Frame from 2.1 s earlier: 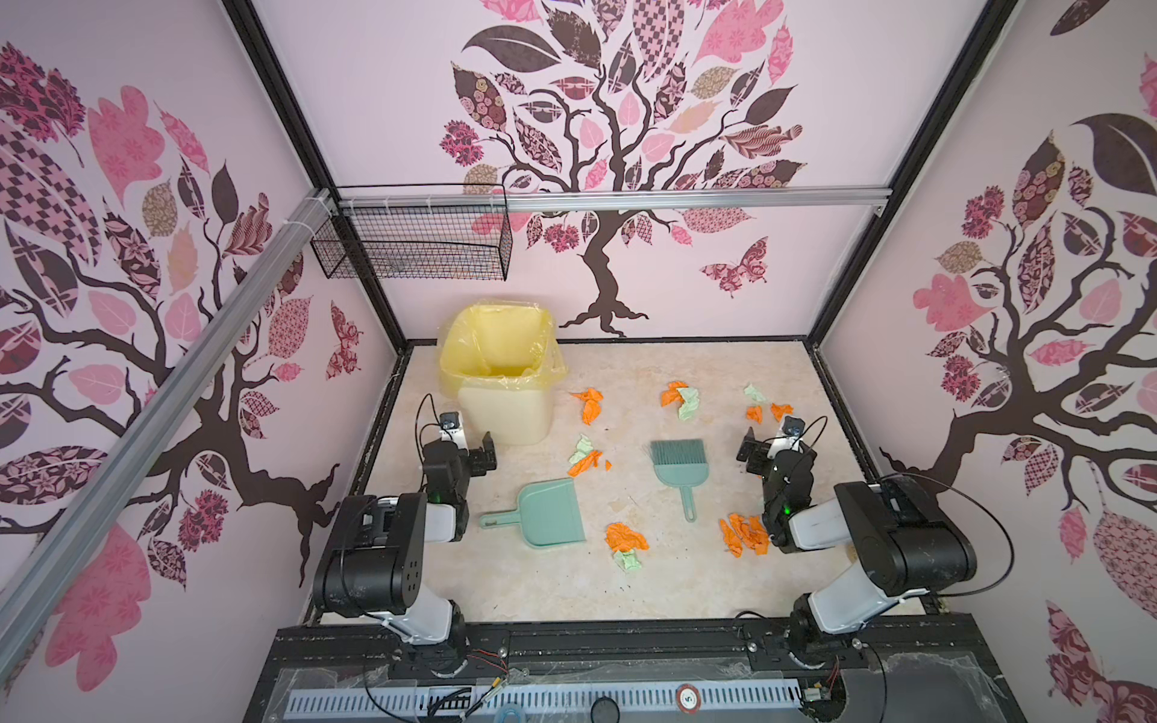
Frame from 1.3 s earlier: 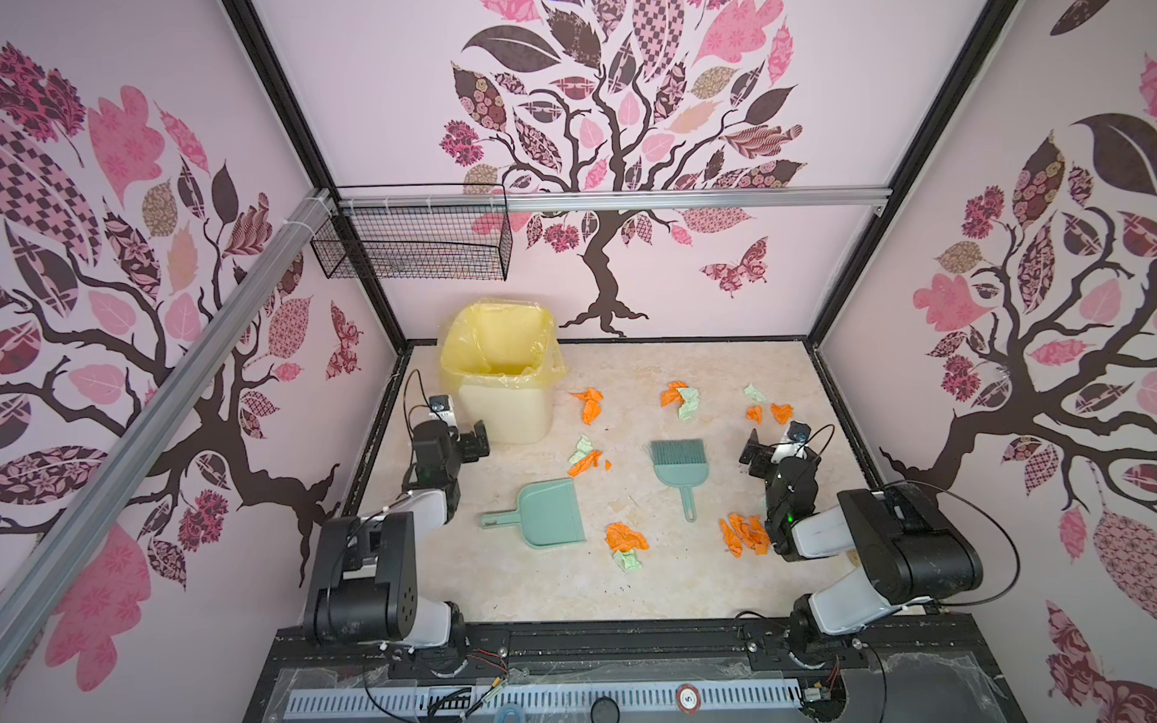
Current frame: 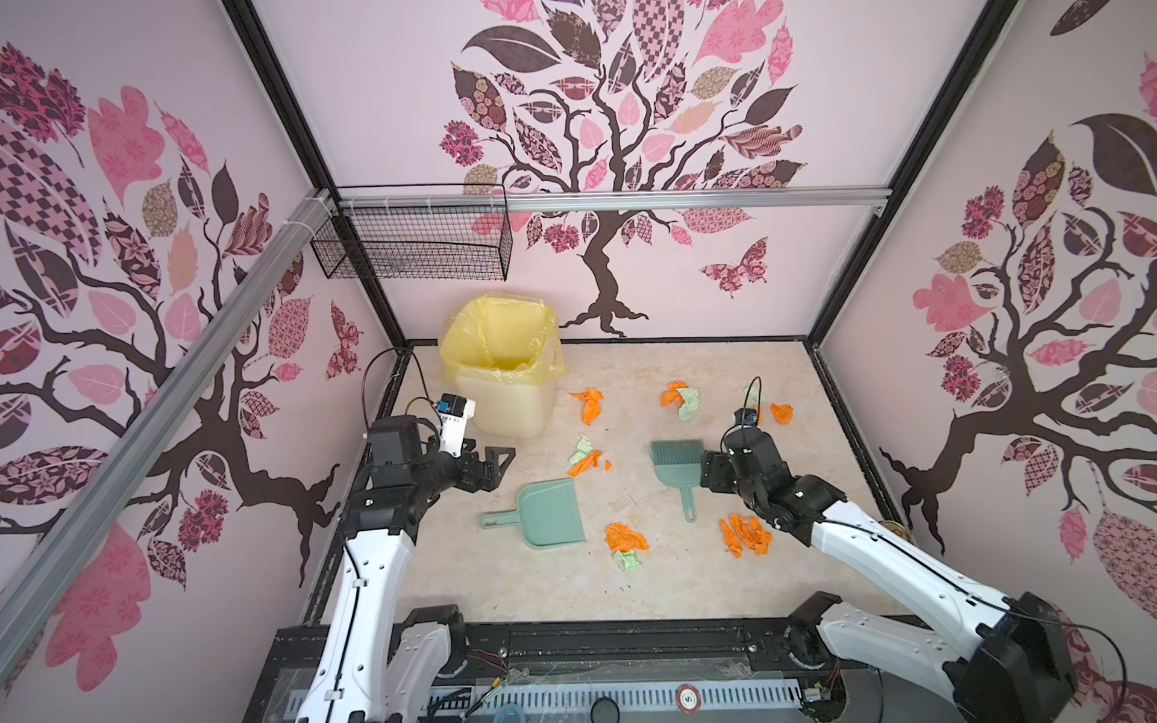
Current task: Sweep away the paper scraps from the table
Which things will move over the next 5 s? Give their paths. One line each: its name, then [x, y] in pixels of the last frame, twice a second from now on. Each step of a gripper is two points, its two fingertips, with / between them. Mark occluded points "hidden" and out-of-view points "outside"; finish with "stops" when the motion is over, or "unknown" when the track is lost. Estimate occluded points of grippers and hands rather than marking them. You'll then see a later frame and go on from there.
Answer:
green hand brush: [682, 468] [682, 468] [682, 468] [682, 470] [686, 472] [678, 454] [675, 454] [676, 427] [679, 410] stops
robot's left gripper: [476, 442]/[514, 452] [492, 447]/[526, 460] [495, 450]/[528, 462] [496, 452]/[528, 464] [522, 462]/[552, 485] [572, 434]/[586, 476] [596, 425]/[605, 468] [607, 426]/[628, 461] [632, 455]/[651, 467] [636, 426]/[657, 431] [655, 407]/[675, 410]
robot's right gripper: [701, 459]/[736, 460] [691, 493]/[721, 493] [675, 497]/[699, 495] [680, 495]/[691, 494] [691, 497]/[700, 496] [688, 480]/[697, 477] [689, 485]/[698, 482] [692, 458]/[701, 455] [688, 445]/[697, 443] stops

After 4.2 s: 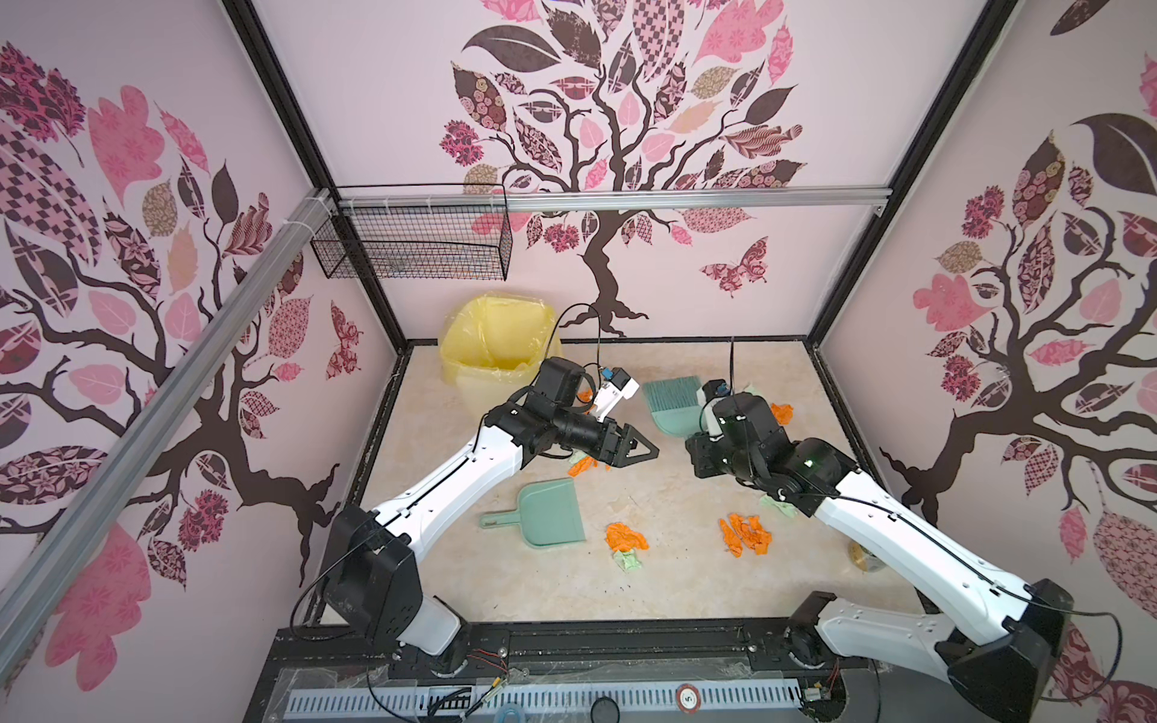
green hand brush: [678, 408] [678, 407] [678, 404] [678, 401] [675, 392] [656, 373] [634, 353] [618, 338] stops
robot's left gripper: [635, 443]/[656, 452] [644, 408]/[666, 412] [662, 412]/[682, 416] [668, 411]/[677, 412] [668, 407]/[671, 407] [618, 370]/[620, 367] [616, 352]/[617, 349] stops
robot's right gripper: [686, 443]/[695, 441] [685, 442]/[694, 440] [685, 438]/[694, 436] [682, 438]/[691, 436] [672, 440]/[693, 436] [689, 417]/[702, 421] [683, 384]/[683, 390] [674, 364]/[673, 374] [675, 364]/[675, 375] [652, 356]/[652, 362] [649, 352]/[648, 354]

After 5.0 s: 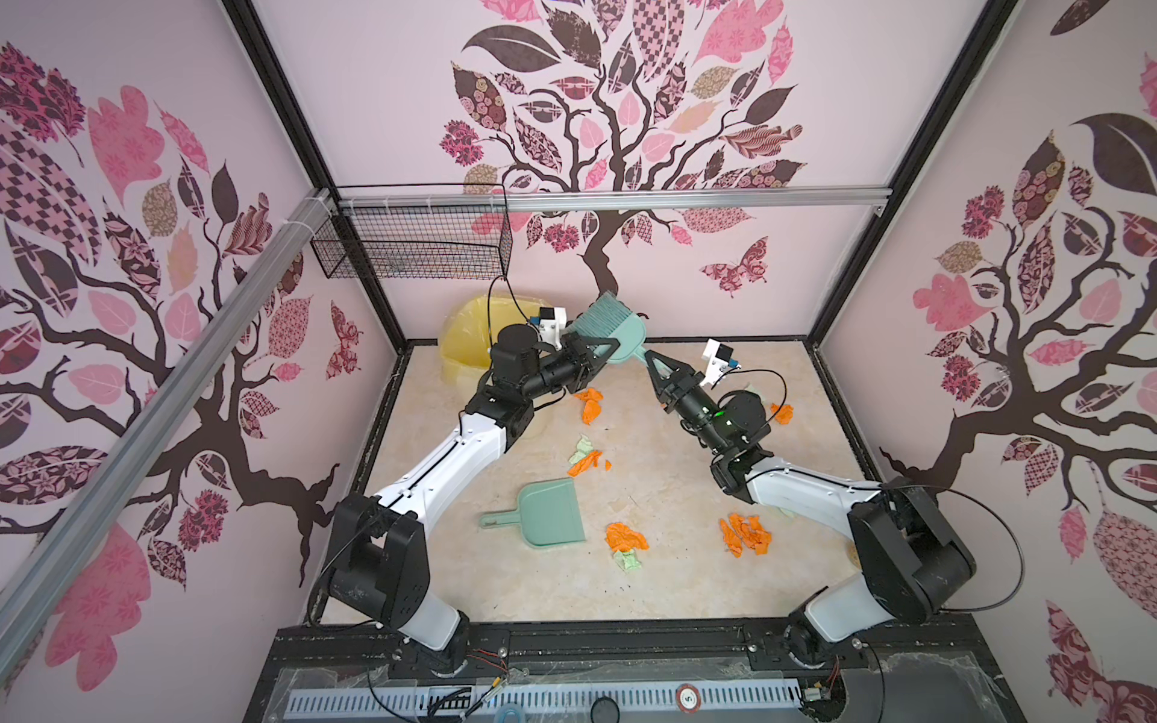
green hand brush: [618, 334] [618, 331] [639, 349] [668, 384] [679, 410] [679, 413] [677, 411] stops
robot's left gripper: [616, 346]/[617, 343] [616, 344]/[617, 341] [616, 390]/[636, 373] [521, 442]/[548, 489] [490, 491]/[497, 542] [500, 505]/[503, 554] [501, 493]/[510, 538] [499, 500]/[510, 540] [497, 502]/[506, 541] [505, 515]/[509, 548] [505, 517]/[508, 545]
robot's right gripper: [648, 352]/[648, 354] [649, 350]/[648, 352] [663, 361]/[664, 362] [691, 379]/[694, 380] [698, 410]/[701, 410] [699, 409]/[702, 410] [694, 407]/[697, 407] stops

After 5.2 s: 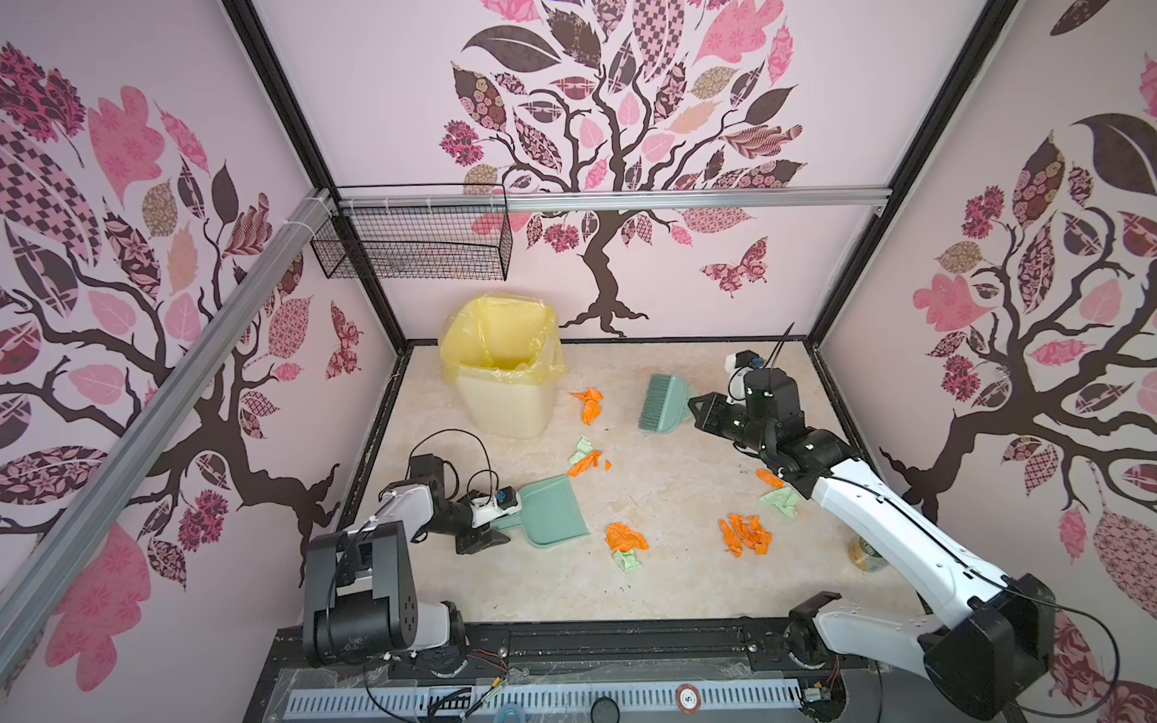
green hand brush: [671, 405] [669, 407] [669, 407] [669, 407] [668, 405] [667, 405] [665, 405] [654, 381] hidden [586, 407] [584, 434]
robot's right gripper: [690, 401]/[693, 401] [689, 403]/[692, 404] [689, 403]/[692, 404] [689, 403]/[692, 404] [688, 402]/[690, 402] [687, 402]/[689, 403] [687, 407]/[690, 407] [657, 367]/[660, 365] [620, 353]/[621, 350] [589, 401]/[589, 398] [593, 443]/[592, 440]

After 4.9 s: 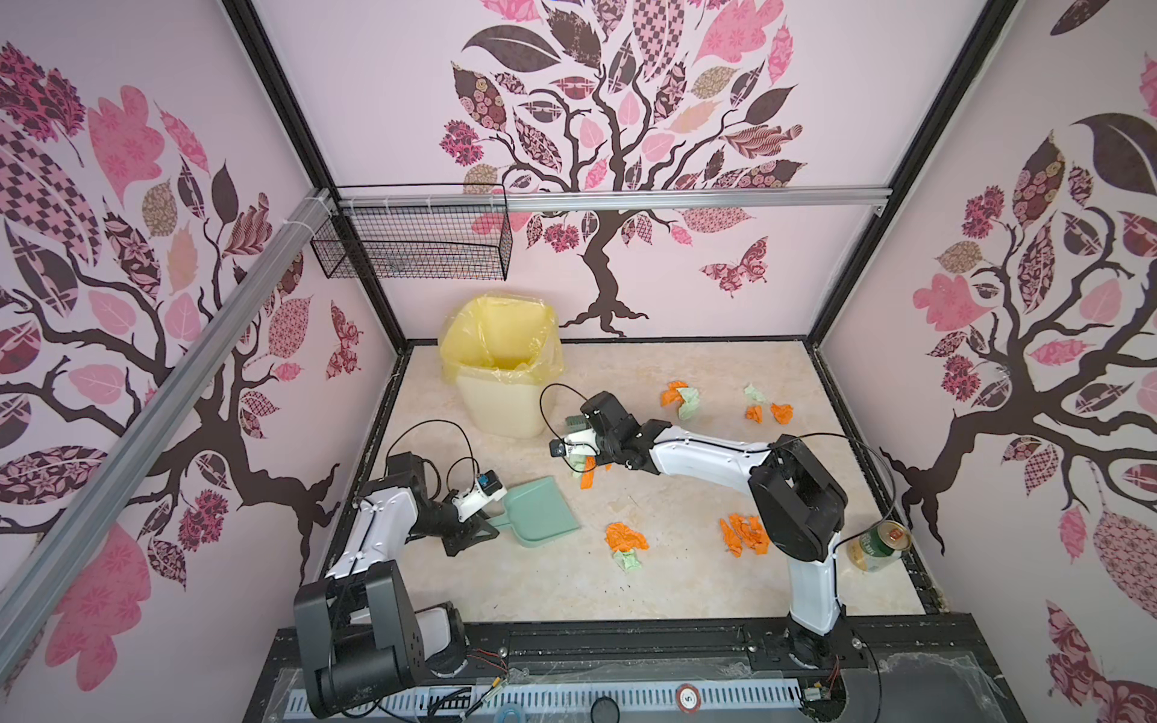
green hand brush: [584, 434] hidden [647, 445] [666, 473] [607, 486] [585, 488] [582, 477] [607, 454] [610, 452] [579, 474] [558, 478]
crumpled orange paper scrap: hidden hidden [602, 483] [602, 483] hidden hidden hidden [584, 470] [583, 471] [560, 487] [542, 503]
light green paper scrap: [577, 459] hidden [569, 492] [573, 488] [571, 486] hidden hidden [562, 483] [562, 483] [541, 499] [525, 515]
long orange paper scrap: [588, 472] [586, 512] [586, 515] [586, 515] [584, 515] [578, 516] [575, 517] [575, 517] [575, 517] [565, 520] [555, 525]
wide orange paper scrap: [625, 537] [625, 537] [625, 537] [625, 537] [623, 539] [610, 549] stops
robot's right gripper: [591, 433]/[590, 430] [605, 475]/[604, 471] [637, 426]/[639, 423] [649, 462]/[652, 460] [593, 472]/[596, 471] [573, 473]/[576, 471] [575, 458]/[579, 456] [613, 420]/[616, 418] [598, 437]/[601, 435] [566, 460]/[568, 458] [549, 469]/[552, 467]

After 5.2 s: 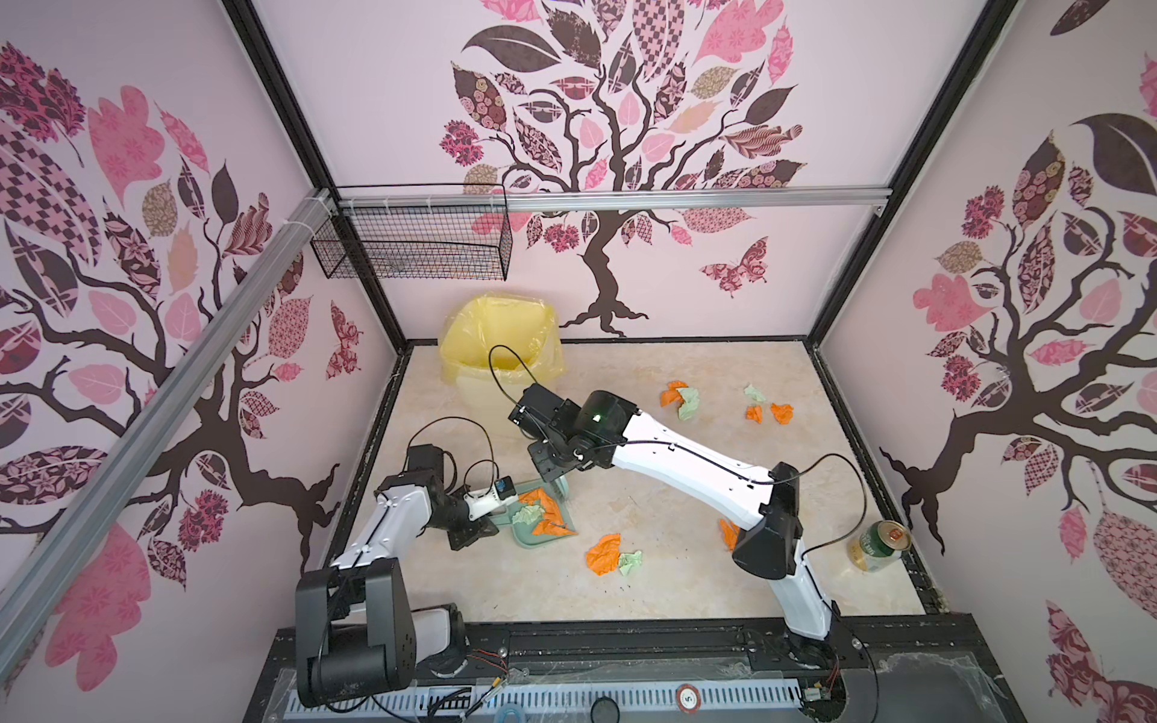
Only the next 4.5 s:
green hand brush: [557, 472] [603, 486] [665, 522] [625, 537] [597, 530] [578, 525] [575, 494] [621, 451] [701, 394] [704, 436]
green dustpan: [535, 515] [541, 530] [546, 546] [544, 551] [545, 548] [549, 532] [554, 513] [556, 490] [555, 479] [552, 453]
crumpled orange paper scrap: [542, 504] [556, 517] [564, 530] [562, 531] [555, 530] [547, 516] [551, 496] [556, 473] [559, 463] [551, 437]
light green paper scrap: [526, 517] [535, 533] [539, 548] [539, 553] [536, 550] [532, 533] [537, 512] [541, 492] [541, 484] [533, 460]
long orange paper scrap: [553, 528] [560, 550] [562, 569] [560, 575] [560, 572] [555, 556] [562, 533] [564, 512] [564, 502] [558, 481]
wide orange paper scrap: [604, 553] [604, 553] [604, 553] [600, 555] [572, 547] [556, 527] [560, 501] [568, 478] [575, 468] [570, 446]
small light green paper scrap: [629, 560] [629, 560] [629, 560] [618, 566] [584, 563] [567, 547] [565, 519] [567, 497] [566, 486] [560, 464]
robot's left gripper: [492, 521]/[495, 531] [497, 539]/[499, 549] [499, 549]/[500, 561] [499, 552]/[499, 563] [499, 551]/[500, 562] [504, 536]/[506, 547] [509, 532]/[512, 543] [512, 497]/[516, 507] [510, 494]/[514, 505] [499, 465]/[503, 476]
robot's right gripper: [550, 456]/[553, 454] [605, 469]/[608, 467] [657, 502]/[661, 501] [621, 516]/[625, 515] [589, 510]/[593, 509] [573, 506]/[577, 505] [572, 461]/[576, 460] [608, 441]/[612, 440] [713, 388]/[718, 388] [705, 432]/[709, 432]

